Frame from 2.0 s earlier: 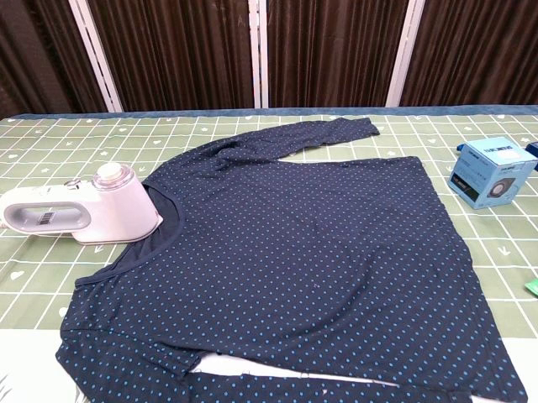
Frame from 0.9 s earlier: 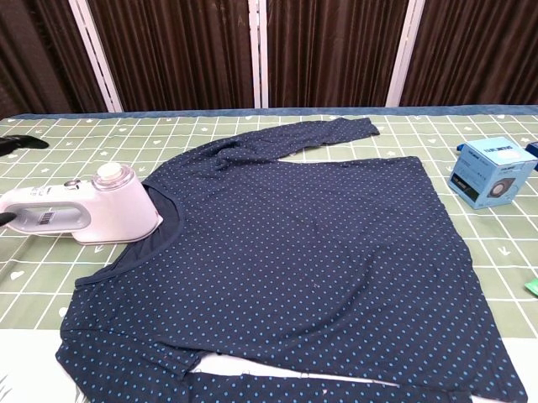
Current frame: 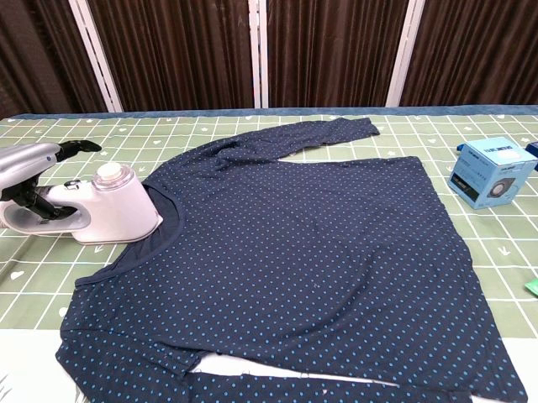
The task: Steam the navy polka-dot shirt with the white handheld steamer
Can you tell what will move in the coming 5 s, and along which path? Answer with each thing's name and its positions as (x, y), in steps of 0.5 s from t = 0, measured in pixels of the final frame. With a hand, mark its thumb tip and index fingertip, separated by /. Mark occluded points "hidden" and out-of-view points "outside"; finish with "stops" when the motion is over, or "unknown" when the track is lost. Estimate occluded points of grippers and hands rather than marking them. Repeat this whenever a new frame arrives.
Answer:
white handheld steamer: (89, 210) (81, 201) (82, 195) (148, 160) (208, 193) (210, 206) (217, 221) (232, 247) (251, 273) (254, 277) (225, 251)
five-fingered robot hand: (77, 210)/(101, 149) (69, 202)/(77, 174) (71, 197)/(82, 165) (131, 166)/(140, 128) (193, 193)/(207, 163) (196, 204)/(208, 176) (201, 218)/(215, 190) (212, 239)/(232, 212) (228, 263)/(250, 237) (230, 266)/(252, 240) (203, 243)/(225, 217)

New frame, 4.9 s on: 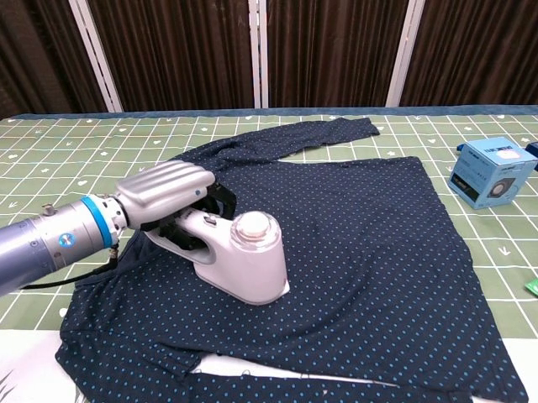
white handheld steamer: (228, 254) (214, 243) (240, 280) (236, 284) (211, 270) (186, 259) (181, 288) (178, 311) (156, 292) (143, 254) (109, 196)
five-fingered robot hand: (206, 245)/(228, 219) (192, 235)/(214, 209) (214, 268)/(240, 242) (210, 270)/(236, 245) (187, 258)/(212, 233) (163, 249)/(187, 222) (152, 273)/(182, 246) (147, 294)/(180, 266) (127, 280)/(158, 251) (115, 247)/(142, 214) (91, 196)/(107, 163)

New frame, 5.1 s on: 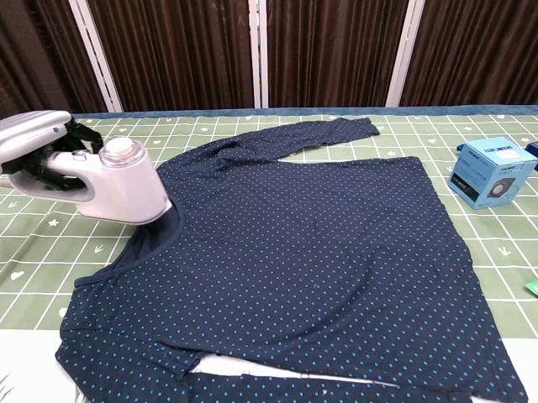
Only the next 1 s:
white handheld steamer: (101, 184) (77, 200) (77, 207)
five-fingered robot hand: (85, 185)/(98, 153) (65, 200)/(79, 170) (59, 217)/(94, 139)

